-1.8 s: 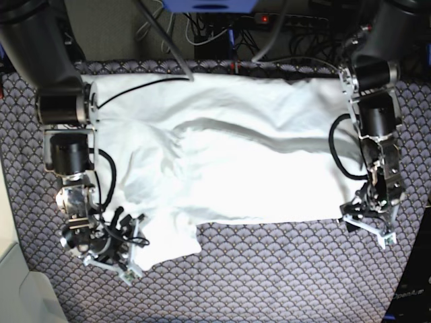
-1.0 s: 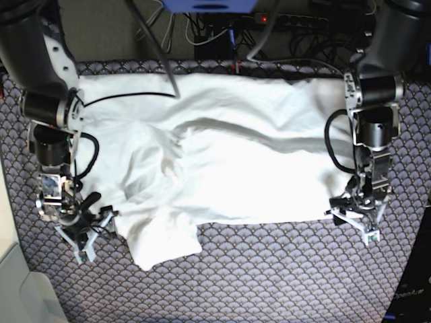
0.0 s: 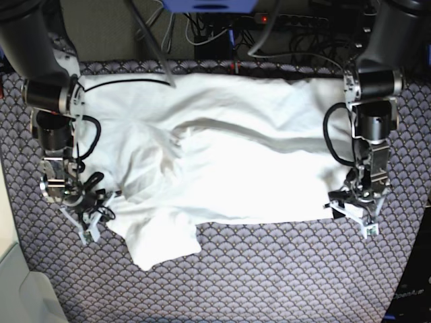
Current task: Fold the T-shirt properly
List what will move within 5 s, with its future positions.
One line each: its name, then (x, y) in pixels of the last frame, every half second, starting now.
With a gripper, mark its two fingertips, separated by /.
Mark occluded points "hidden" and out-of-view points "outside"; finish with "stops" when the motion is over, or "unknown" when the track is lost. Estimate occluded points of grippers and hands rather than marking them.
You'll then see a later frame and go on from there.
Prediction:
white T-shirt: (214, 155) (214, 155) (214, 155) (214, 155) (214, 154) (212, 152) (211, 149) (211, 139) (209, 128) (207, 121) (206, 119)
robot's left gripper: (361, 205)/(339, 212) (369, 211)/(346, 218) (368, 201)/(347, 210) (355, 207)/(353, 208) (357, 206)/(356, 207) (361, 212)/(359, 212) (365, 214)/(363, 214) (376, 185)/(374, 186) (374, 158)/(373, 158) (375, 147)/(373, 147) (367, 129)/(365, 129)
robot's right gripper: (111, 214)/(106, 216) (112, 213)/(110, 213) (112, 213)/(110, 214) (112, 213)/(110, 214) (109, 220)/(106, 221) (96, 221)/(94, 222) (92, 203)/(90, 204) (91, 185)/(88, 187) (92, 147)/(90, 148) (87, 126)/(85, 128) (87, 121)/(85, 122)

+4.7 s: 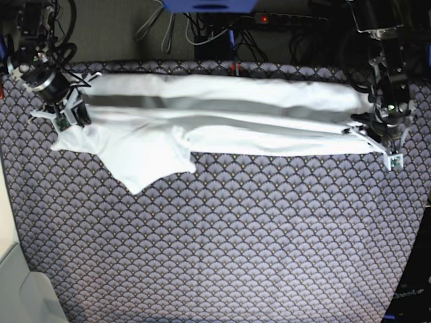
robot's left gripper: (374, 141)/(372, 142) (367, 130)/(365, 131) (380, 130)/(361, 131) stops
robot's right gripper: (88, 122)/(85, 124) (88, 120)/(85, 122) (81, 111)/(67, 120) (74, 121)/(59, 130) (55, 140)/(40, 150) (122, 184)/(107, 195) (147, 176)/(125, 190) (148, 168)/(127, 182) (141, 174)/(119, 186) (142, 171)/(127, 179) (120, 170)/(118, 171)

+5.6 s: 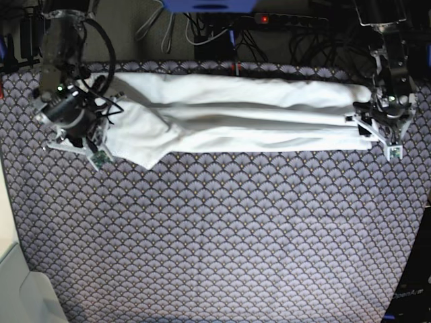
white T-shirt: (208, 114) (210, 113) (210, 113) (210, 113) (210, 113) (210, 115) (210, 116) (210, 118) (204, 118) (179, 115) (168, 114)
robot's left gripper: (380, 129)/(361, 130) (380, 129)/(361, 130) (385, 129)/(359, 130) (370, 131)/(343, 131) (375, 123)/(347, 122) (376, 121)/(349, 121) (367, 121)/(347, 122) (355, 125)/(352, 125) (345, 152)/(341, 151) (234, 153)/(230, 151) (192, 125)/(188, 122)
robot's right gripper: (102, 140)/(100, 141) (89, 117)/(86, 119) (93, 114)/(89, 116) (94, 111)/(85, 117) (94, 111)/(85, 117) (94, 112)/(85, 117) (94, 114)/(84, 120) stops

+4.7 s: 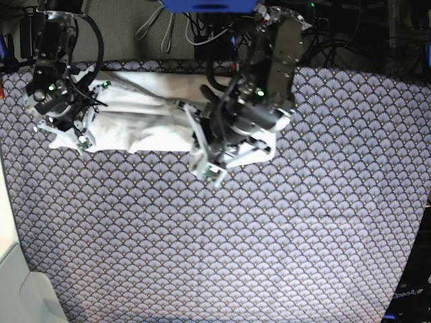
robot's left gripper: (202, 144)/(198, 141) (191, 126)/(187, 123) (177, 126)/(173, 124) (168, 134)/(149, 120) (176, 141)/(175, 141) (168, 115)/(168, 115) (191, 135)/(191, 135) (251, 132)/(226, 123) (249, 133)/(226, 125) (250, 138)/(226, 129) (250, 138)/(226, 129)
robot's right gripper: (91, 115)/(82, 120) (90, 115)/(81, 120) (94, 117)/(85, 123) (95, 117)/(86, 123) (95, 117)/(86, 123) (95, 117)/(86, 123) (91, 118)/(82, 124) (81, 128)/(55, 141) (76, 121)/(47, 127) (74, 122)/(46, 126) (72, 118)/(46, 120)

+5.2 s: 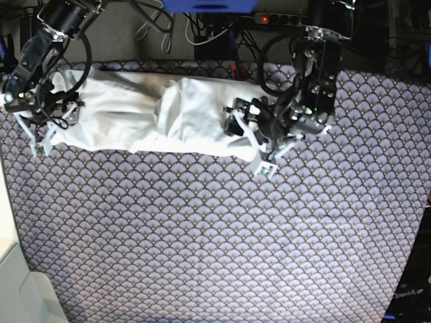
white T-shirt: (163, 114) (163, 114) (163, 114) (163, 114) (163, 114) (163, 114) (164, 114) (165, 113) (173, 114) (183, 115) (198, 118)
robot's left gripper: (250, 138)/(226, 129) (250, 138)/(226, 129) (251, 138)/(226, 129) (251, 138)/(226, 129) (251, 143)/(226, 134) (276, 145)/(251, 138) (255, 127)/(251, 126) stops
robot's right gripper: (75, 118)/(49, 120) (67, 121)/(40, 124) (71, 115)/(46, 117) (76, 115)/(55, 116) (73, 116)/(69, 117) (71, 117)/(67, 118) (77, 121)/(72, 122) (71, 120)/(67, 121) (103, 127)/(99, 128) (143, 140)/(139, 142) (174, 142)/(172, 145)

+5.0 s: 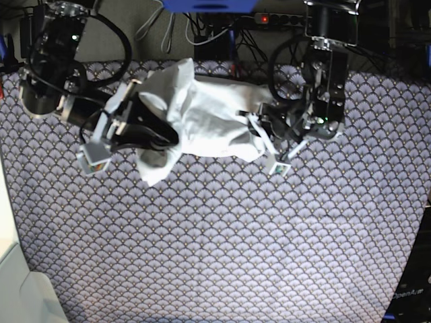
white T-shirt: (198, 118) (206, 118) (210, 120) (229, 122) (231, 122) (233, 122) (235, 124) (245, 120) (247, 117) (247, 114) (249, 113)
robot's left gripper: (255, 126)/(251, 125) (252, 125)/(249, 124) (260, 122)/(256, 121) (286, 125)/(283, 124) (294, 128)/(256, 123) (328, 124)/(290, 125) (360, 113)/(337, 116) (359, 104)/(355, 105) (322, 112)/(322, 112) (345, 103)/(344, 103) (354, 103)/(354, 103)
robot's right gripper: (174, 142)/(172, 145) (224, 133)/(222, 136) (221, 146)/(219, 148) (236, 145)/(234, 147) (237, 141)/(236, 144) (238, 142)/(236, 145) (248, 146)/(246, 147) (287, 129)/(285, 131) (288, 129)/(286, 131) (289, 125)/(283, 132) (295, 125)/(284, 143)

